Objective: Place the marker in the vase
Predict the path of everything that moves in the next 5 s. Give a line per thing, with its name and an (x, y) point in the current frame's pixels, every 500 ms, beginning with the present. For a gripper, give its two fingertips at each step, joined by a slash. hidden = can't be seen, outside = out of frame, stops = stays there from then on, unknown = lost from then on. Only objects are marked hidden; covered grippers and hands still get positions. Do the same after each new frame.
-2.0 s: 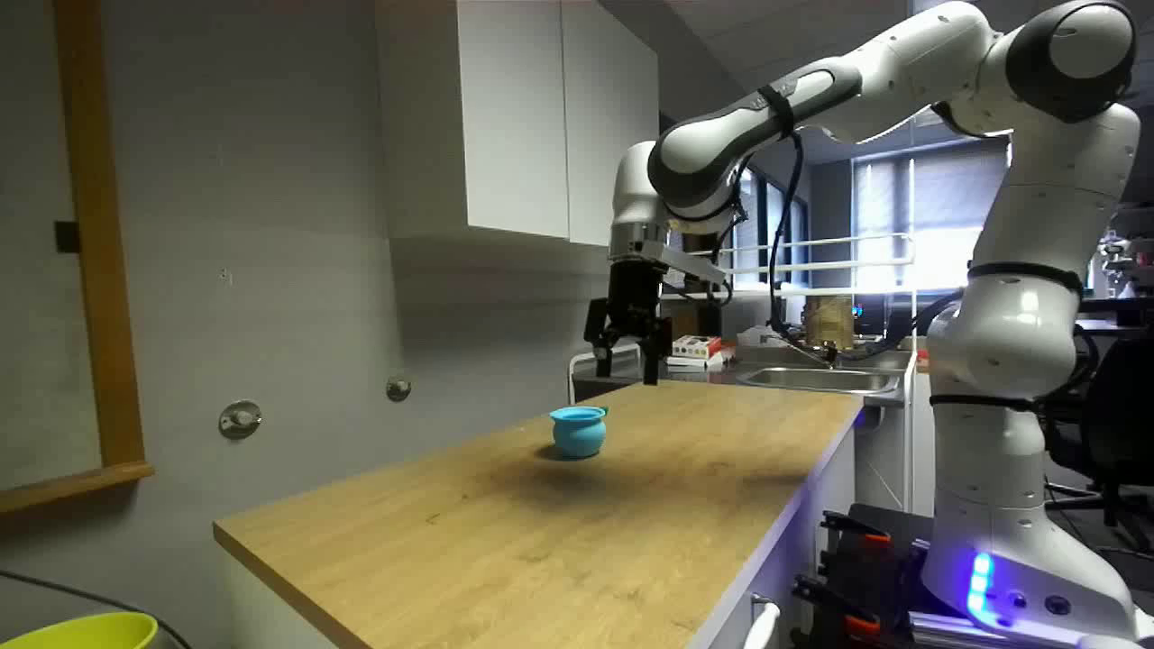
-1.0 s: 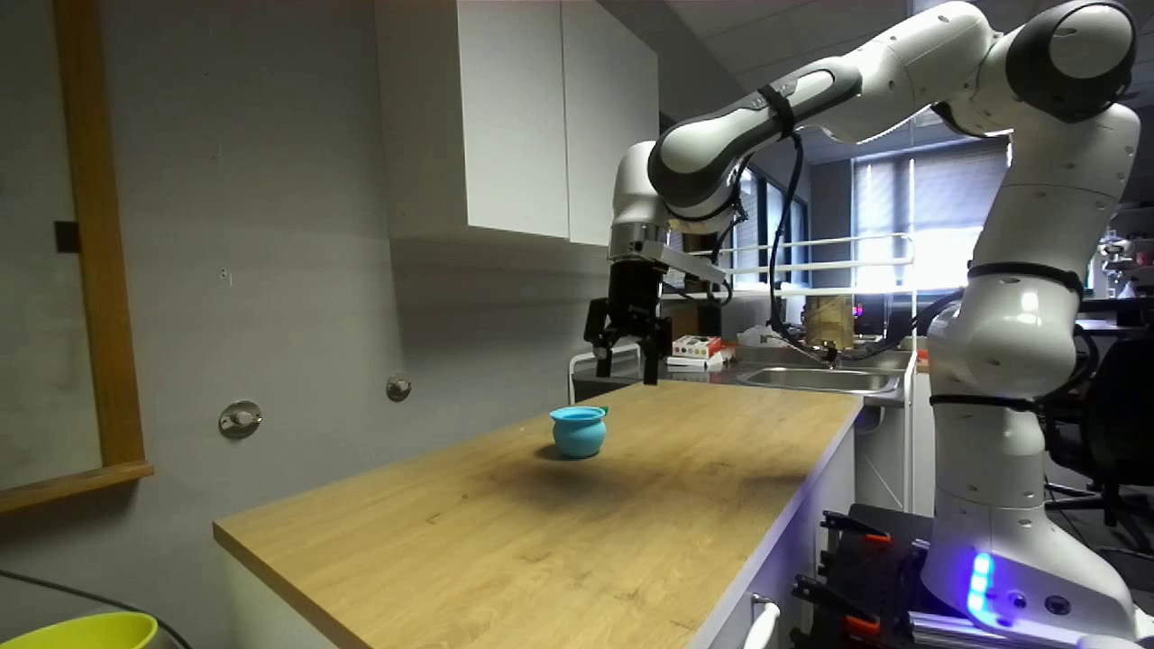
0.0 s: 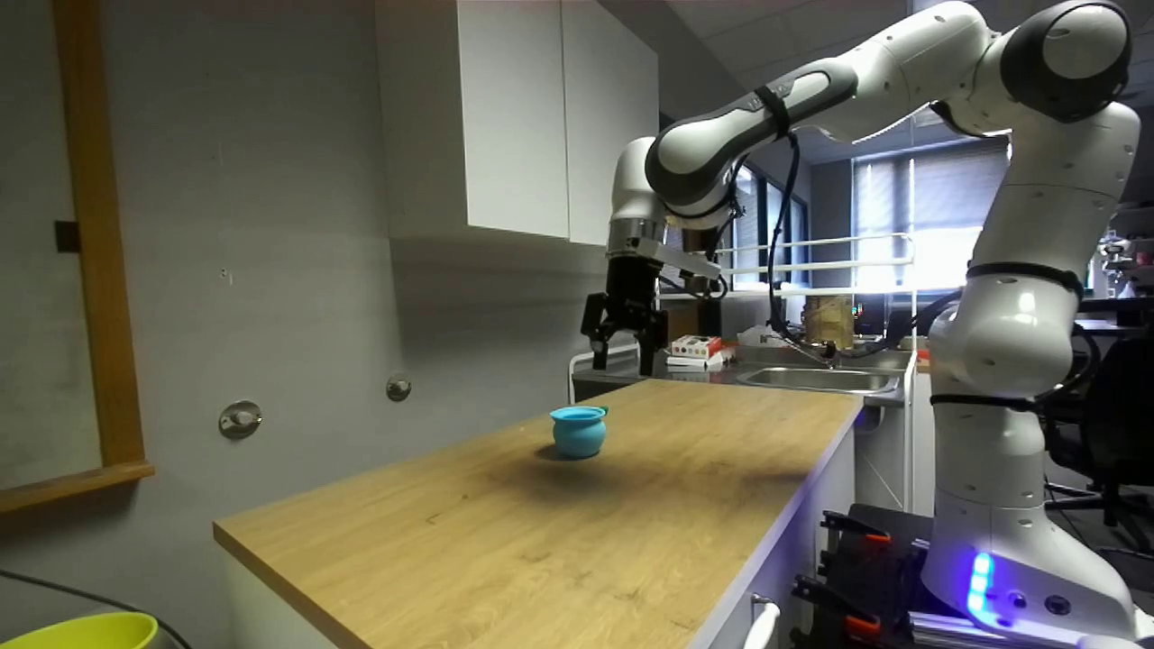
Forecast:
gripper: (644, 374)/(602, 370) (630, 342)/(590, 339) (603, 326)/(561, 323) (576, 329)/(536, 324) (581, 359)/(544, 356) (587, 386)/(552, 384) (597, 404)/(563, 403) (597, 411)/(564, 409) (595, 414)/(562, 412) (587, 419)/(566, 418) (578, 417)/(572, 417)

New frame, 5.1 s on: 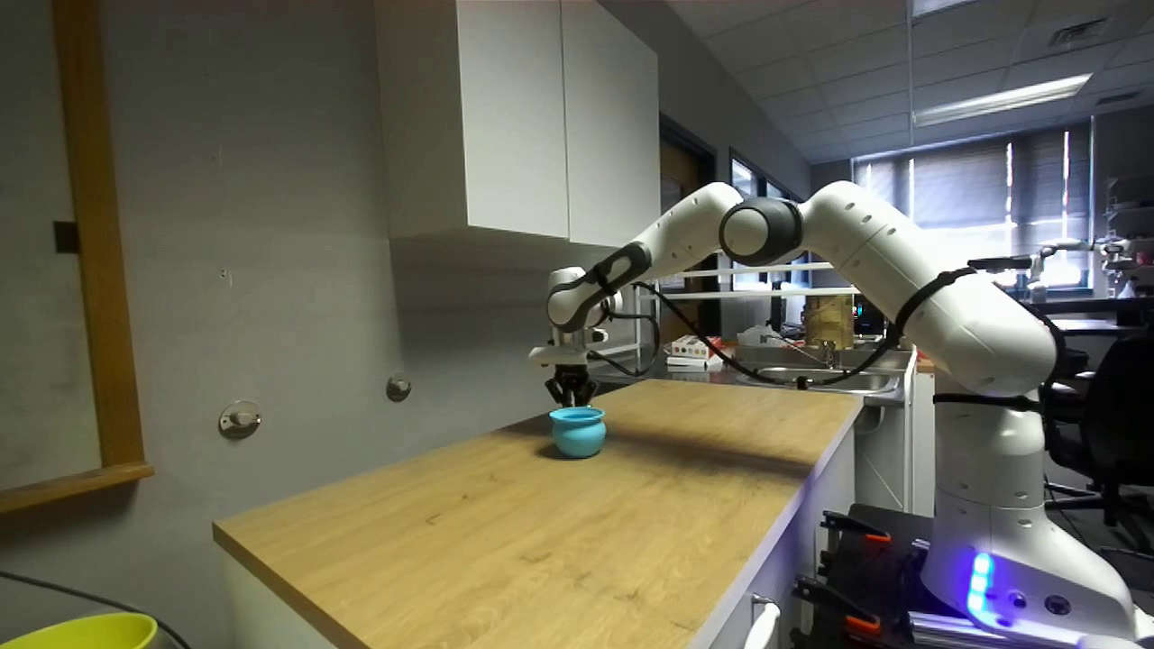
green marker: (579, 411) (574, 382) (568, 354) (567, 347) (568, 352) hidden hidden hidden hidden hidden hidden
gripper: (578, 417)/(572, 417) (569, 403)/(562, 402) (566, 359)/(560, 358) (569, 342)/(561, 341) (579, 352)/(570, 351) (614, 367)/(605, 368) (614, 374)/(606, 374) (588, 366)/(579, 366) (567, 374)/(558, 374) (567, 385)/(559, 385) (569, 388)/(561, 389)

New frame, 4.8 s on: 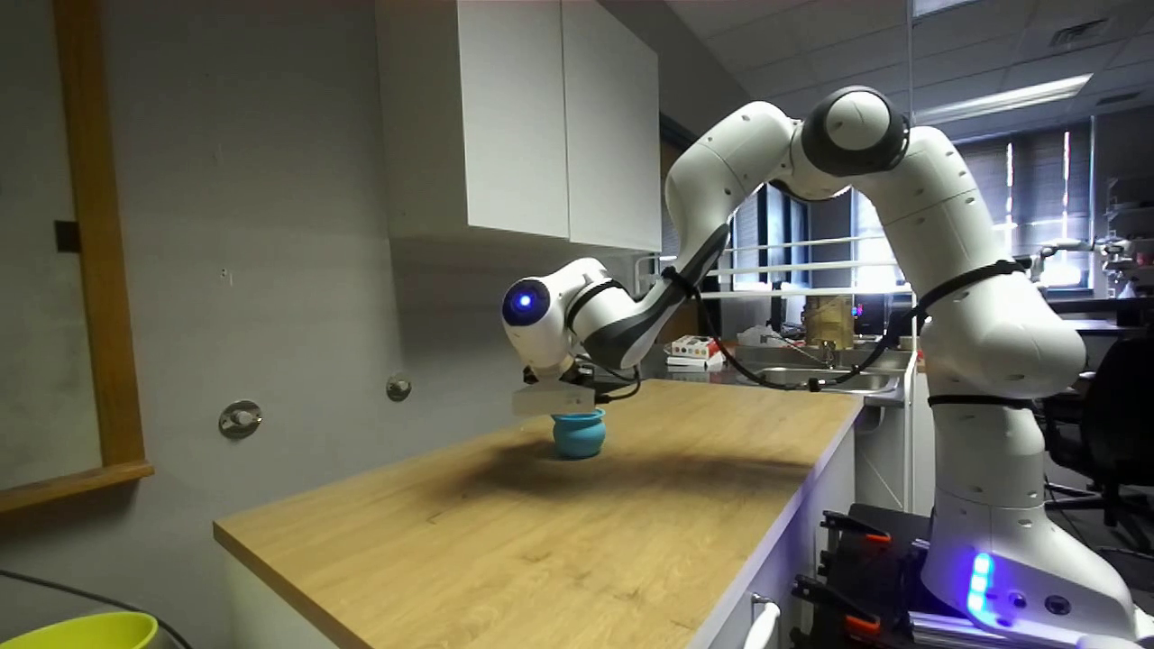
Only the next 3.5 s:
gripper: (568, 387)/(560, 387) (570, 391)/(562, 391) (569, 393)/(560, 393) (578, 398)/(570, 398) (587, 401)/(578, 401) (596, 396)/(565, 396) (599, 391)/(554, 389) (585, 387)/(537, 380)

